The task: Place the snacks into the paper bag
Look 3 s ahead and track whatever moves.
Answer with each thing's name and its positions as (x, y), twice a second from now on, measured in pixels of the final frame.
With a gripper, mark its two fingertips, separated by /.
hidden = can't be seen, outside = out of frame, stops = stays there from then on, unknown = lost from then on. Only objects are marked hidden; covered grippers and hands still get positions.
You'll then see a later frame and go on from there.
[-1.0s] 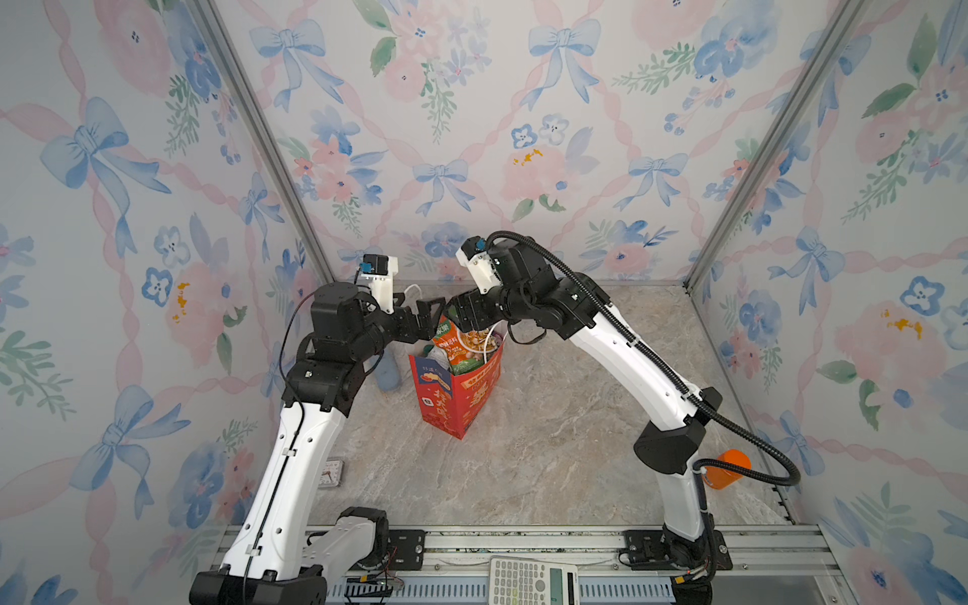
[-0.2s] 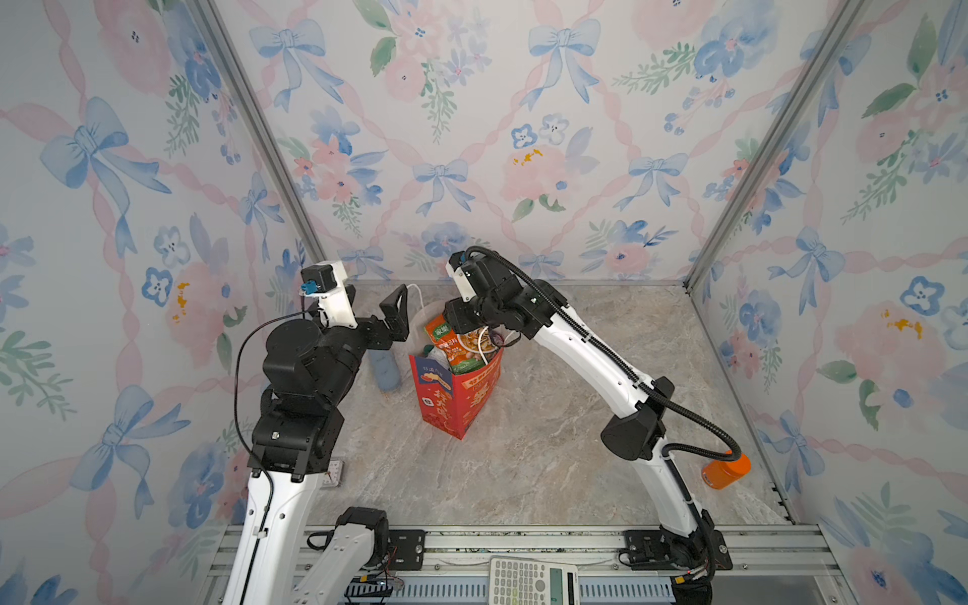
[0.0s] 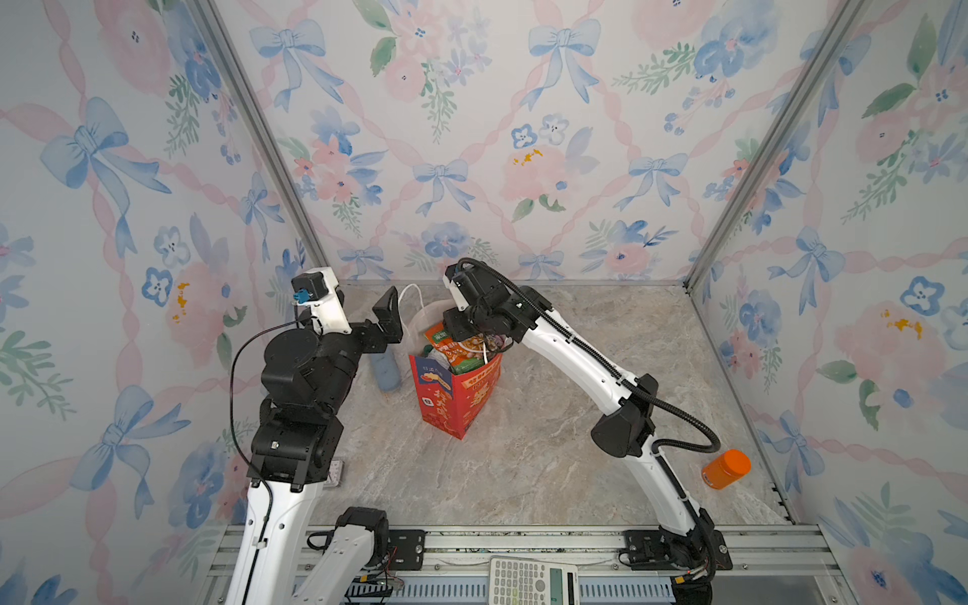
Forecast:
robot's left gripper: (346, 293)/(395, 290) (338, 298)/(387, 291) (326, 309)/(375, 298) (336, 324)/(381, 313) (350, 367)/(390, 358) (358, 378)/(397, 372) (365, 377)/(403, 373)
robot's right gripper: (445, 324)/(463, 317) (437, 321)/(463, 310) (430, 276)/(464, 259) (568, 304)/(607, 293) (621, 360)/(660, 358) (616, 369)/(653, 367) (619, 371)/(656, 370)

